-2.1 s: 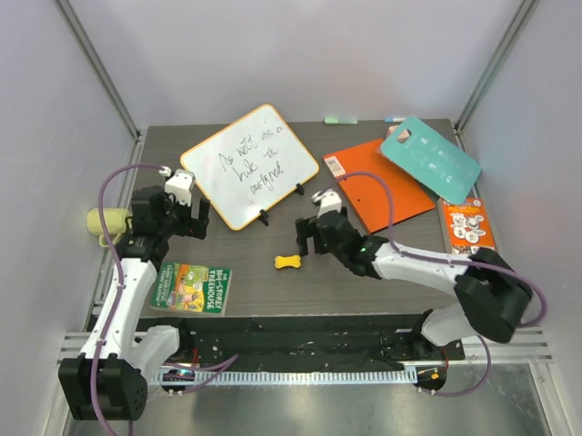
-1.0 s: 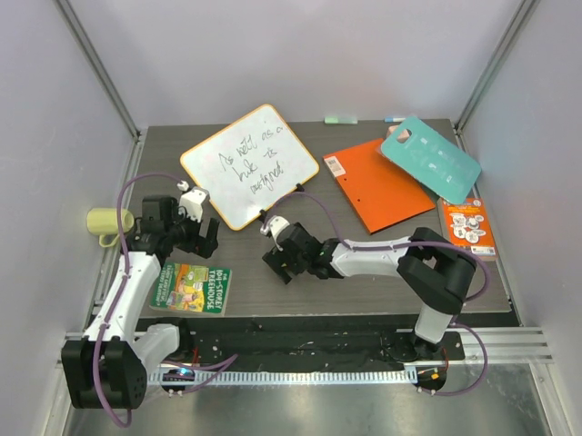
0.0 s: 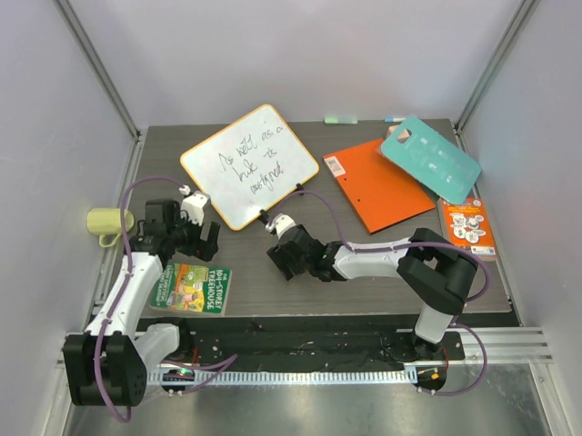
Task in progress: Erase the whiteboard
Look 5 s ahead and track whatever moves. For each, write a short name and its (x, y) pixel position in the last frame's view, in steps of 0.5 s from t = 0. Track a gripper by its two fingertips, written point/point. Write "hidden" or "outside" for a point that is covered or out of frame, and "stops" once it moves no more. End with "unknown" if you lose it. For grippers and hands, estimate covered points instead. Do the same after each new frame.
yellow bone-shaped eraser: hidden hidden (287, 258) (268, 228) (276, 190) (279, 166) (278, 167) (268, 173) (260, 175) (240, 163) (266, 138)
robot's left gripper: (189, 236)/(216, 247) (188, 238)/(216, 249) (180, 221)/(208, 225) (179, 184)/(194, 173) (188, 161)/(195, 154) (207, 161)/(208, 160) (210, 162)/(210, 162) (211, 162)/(211, 162) stops
robot's right gripper: (283, 265)/(301, 249) (291, 267)/(301, 258) (292, 262)/(296, 259) (271, 238)/(276, 235) (285, 185)/(290, 184) (280, 173)/(285, 171) (282, 167)/(287, 166) (269, 177)/(273, 174) (260, 181)/(265, 181) (230, 164)/(235, 164) (263, 142)/(268, 143)

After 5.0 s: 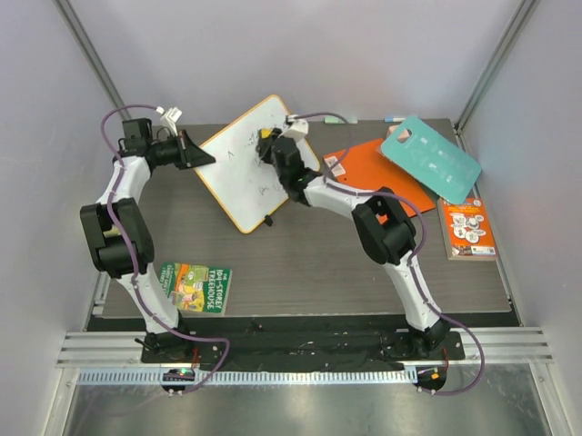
yellow bone-shaped eraser: (266, 138) (274, 147) (234, 154) (228, 148) (278, 124) (286, 130) (251, 135) (271, 135) (287, 151) (286, 177) (279, 191)
robot's left gripper: (214, 160)/(214, 160) (215, 165)/(215, 165) (214, 166)/(215, 166) (213, 166)/(214, 166) (216, 166)/(217, 166) (217, 170)/(218, 170) stops
robot's right gripper: (264, 142)/(269, 143) (270, 154)/(275, 155) (230, 161)/(235, 161) (221, 156)/(226, 157) (269, 124)/(274, 126) (285, 138)/(290, 139) (239, 143)/(244, 143) (269, 135)/(273, 137) (284, 157)/(289, 158) (288, 189)/(293, 190) (275, 201)/(280, 201)

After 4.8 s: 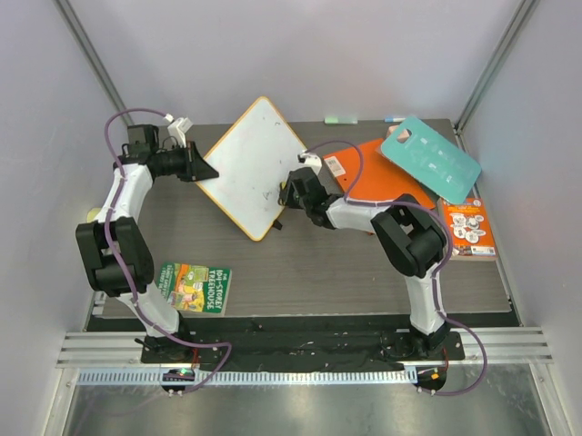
yellow bone-shaped eraser: (284, 191) (269, 192) (248, 186) (238, 170) (270, 157) (283, 152) (277, 135) (267, 110) (260, 102) (272, 103) (290, 121)
robot's right gripper: (281, 197)/(286, 197) (267, 204)/(272, 204) (247, 194)/(253, 194) (230, 176)/(235, 176) (268, 158)/(272, 160) (283, 157)/(287, 159) (275, 137)/(280, 139) (264, 112)/(268, 114) (254, 103)/(258, 104) (270, 107)/(274, 109) (280, 119)/(284, 121)

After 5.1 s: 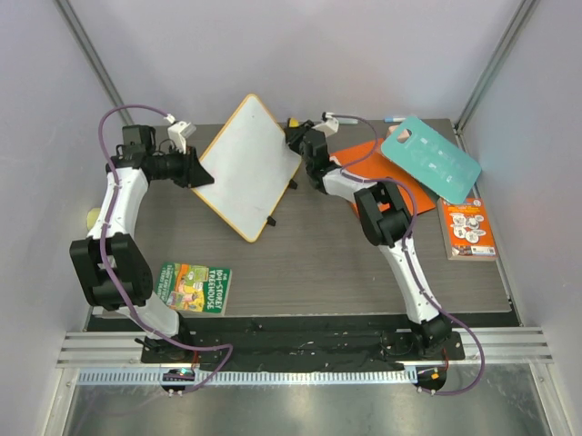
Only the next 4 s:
yellow bone-shaped eraser: (293, 127) (319, 135) (342, 137) (336, 173) (322, 212) (319, 219) stops
robot's left gripper: (211, 178)/(214, 180) (212, 176)/(215, 177) (215, 174)/(218, 175) (217, 171)/(219, 172) (216, 171)/(218, 171) (203, 177)/(215, 181) (195, 177)/(216, 183) (180, 153)/(208, 159) (171, 158)/(202, 163)
robot's right gripper: (287, 130)/(290, 132) (317, 133)/(321, 135) (345, 131)/(349, 134) (335, 176)/(340, 178) (322, 219)/(328, 220) (314, 221)/(329, 222) (312, 224)/(334, 226) (318, 228)/(347, 231) (350, 214)/(381, 221)

